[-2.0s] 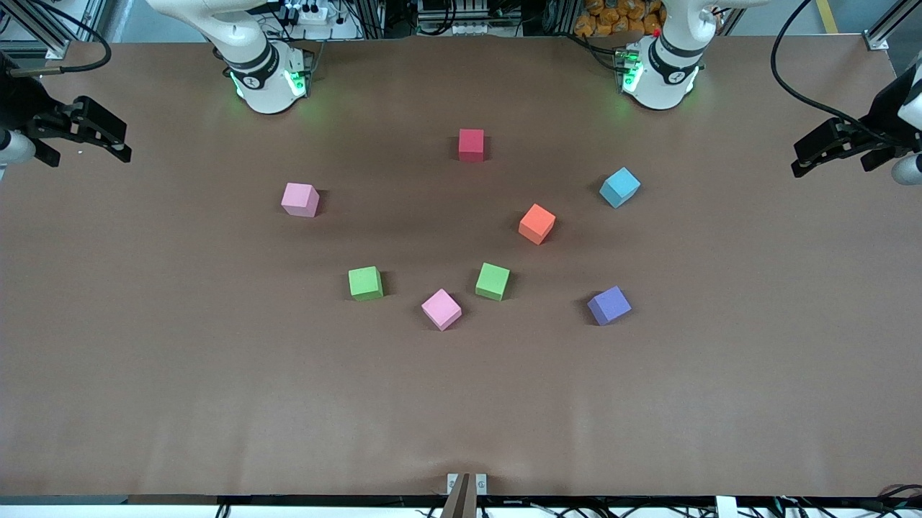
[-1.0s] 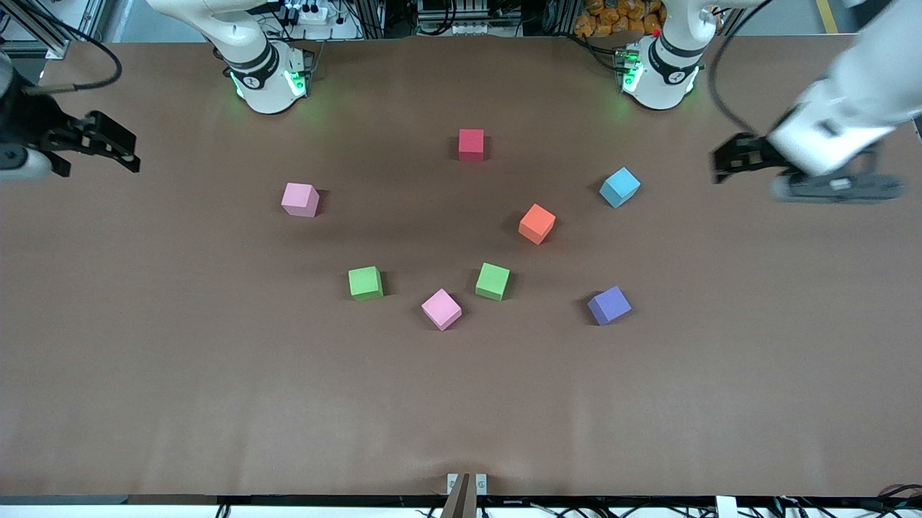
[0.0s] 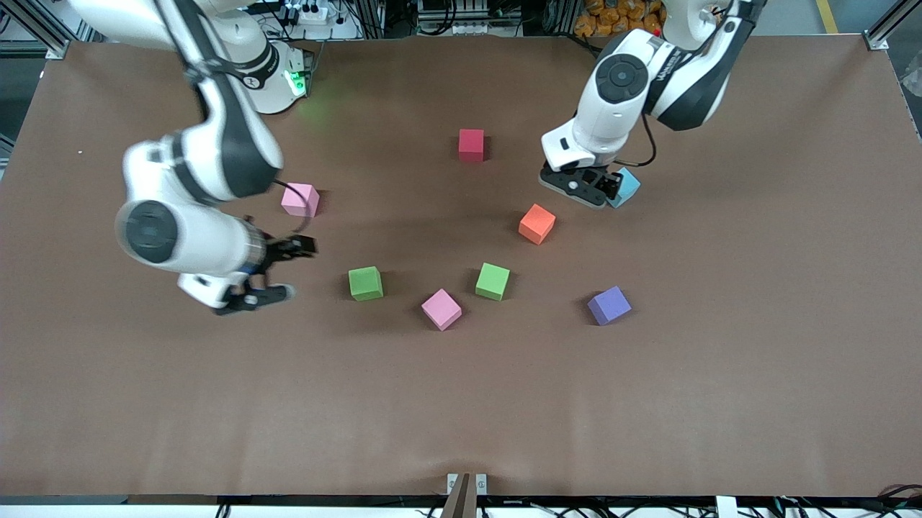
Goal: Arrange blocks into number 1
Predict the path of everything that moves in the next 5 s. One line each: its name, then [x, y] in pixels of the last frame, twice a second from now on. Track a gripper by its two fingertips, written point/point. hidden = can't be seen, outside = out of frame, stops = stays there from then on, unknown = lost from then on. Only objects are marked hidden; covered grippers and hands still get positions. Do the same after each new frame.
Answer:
orange block: [536, 223] [536, 223] [536, 223] [536, 223] [536, 223] [535, 223] [520, 217] [492, 190] [479, 177] [473, 169] [473, 165]
robot's left gripper: [557, 181]/[595, 198] [535, 192]/[570, 211] [526, 199]/[559, 218] [521, 209]/[553, 228] [518, 214]/[549, 233] [522, 217]/[549, 234] [510, 218]/[533, 221] [477, 188]/[499, 185] [468, 177]/[490, 175] [461, 169]/[483, 168] [461, 168]/[483, 168]
robot's right gripper: [266, 264]/[309, 253] [328, 286]/[367, 271] [339, 294]/[377, 277] [336, 295]/[373, 278] [340, 292]/[375, 276] [343, 289]/[378, 274] [344, 288]/[378, 274] [353, 287]/[376, 277] stops

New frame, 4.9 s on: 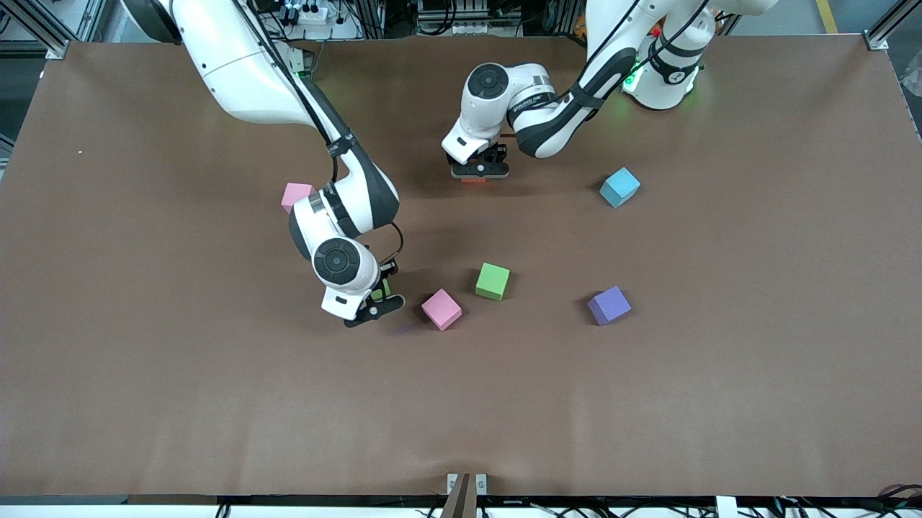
green block: [373, 283] [373, 285] [393, 276] [434, 244] [469, 216] [479, 204] [478, 197] [477, 191] stops
robot's left gripper: [461, 168]/[483, 168] [461, 168]/[482, 168] [454, 180]/[490, 177] [522, 212]/[565, 206] [624, 241]/[672, 236] [731, 225]/[788, 222] [772, 197]/[836, 193] [780, 183]/[844, 182] [780, 169]/[845, 169] [772, 169]/[837, 169] [719, 199]/[778, 203]
robot's right gripper: [360, 285]/[382, 275] [360, 286]/[383, 278] [379, 272]/[403, 266] [417, 242]/[440, 238] [452, 216]/[474, 212] [461, 204]/[483, 199] [463, 197]/[484, 192] [461, 190]/[483, 185] [455, 186]/[484, 182] [448, 205]/[485, 204] [381, 260]/[420, 263]

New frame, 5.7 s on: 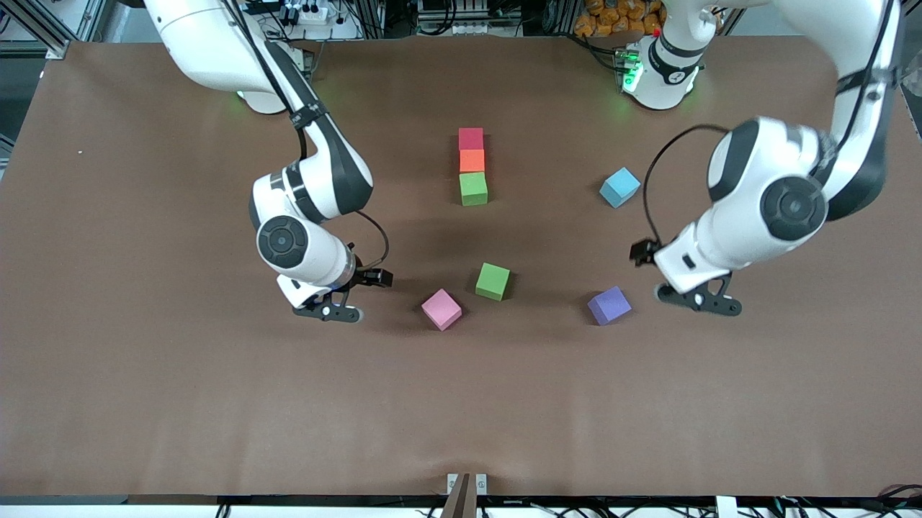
purple block: [609, 305] [609, 305] [609, 305] [609, 305] [600, 300] [561, 275] [529, 230] hidden hidden hidden [484, 216]
pink block: [441, 309] [442, 309] [443, 309] [444, 309] [444, 309] [444, 309] [444, 309] [436, 309] [404, 315] [380, 314] [376, 313]
robot's left gripper: [639, 263]/[686, 273] [605, 289]/[642, 277] [592, 304]/[627, 290] [594, 306]/[629, 294] [593, 312]/[620, 304] [548, 275]/[572, 272] [514, 223]/[538, 224] [501, 213]/[524, 215] [475, 204]/[498, 204] [468, 202]/[490, 202] [465, 213]/[488, 215]
robot's right gripper: [343, 278]/[383, 282] [370, 281]/[405, 299] [411, 305]/[442, 326] [429, 309]/[460, 328] [424, 304]/[456, 324] [423, 301]/[455, 321] [425, 298]/[455, 319] [429, 303]/[451, 316] [392, 310]/[417, 319] [360, 312]/[386, 318] [362, 311]/[388, 317]

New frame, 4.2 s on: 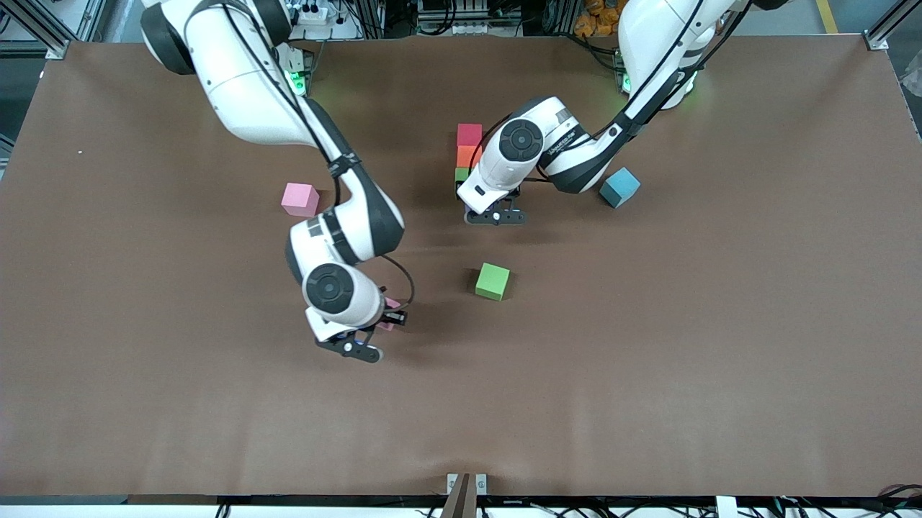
pink block: [382, 314] [377, 314] [377, 313] [379, 312] [380, 311] [404, 300] [432, 279] [457, 257] [479, 237] [474, 233] [472, 232]
robot's left gripper: [467, 201]/[490, 201] [467, 207]/[490, 207] [458, 209]/[481, 211] [457, 207]/[480, 210] [453, 207]/[486, 210] [471, 227]/[511, 226] [587, 235]/[634, 223] [644, 223]/[695, 210] [663, 208]/[716, 198] [731, 192]/[787, 182] [783, 163]/[842, 150]
robot's right gripper: [369, 310]/[394, 318] [361, 311]/[387, 318] [363, 310]/[390, 317] [364, 310]/[390, 316] [366, 309]/[392, 315] [383, 302]/[409, 305] [445, 263]/[470, 260] [465, 247]/[489, 241] [461, 240]/[485, 234] [453, 238]/[486, 230] [390, 274]/[432, 273]

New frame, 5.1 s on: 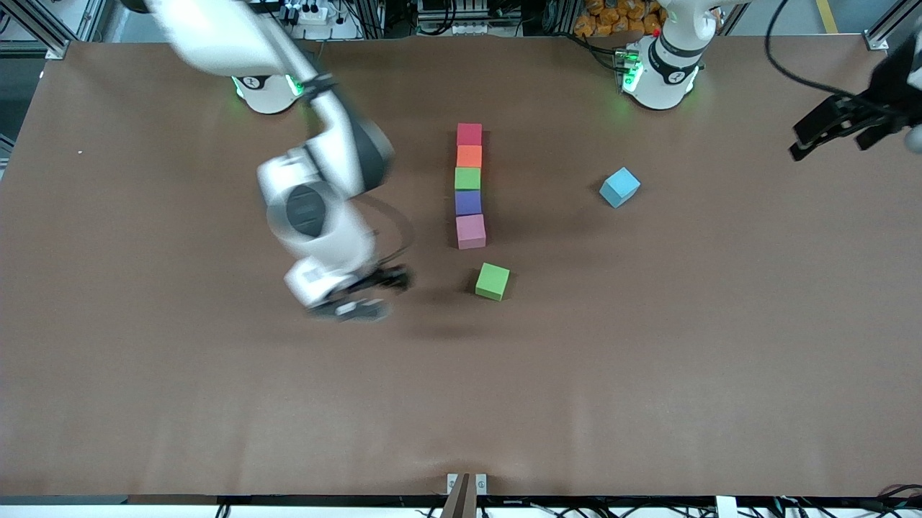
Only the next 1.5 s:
robot's left gripper: [795, 157]/[855, 146] [794, 151]/[857, 148] [786, 173]/[848, 169] [786, 174]/[848, 171]
robot's right gripper: [359, 286]/[402, 287] [175, 315]/[219, 315] [141, 271]/[187, 270] [71, 212]/[129, 209]

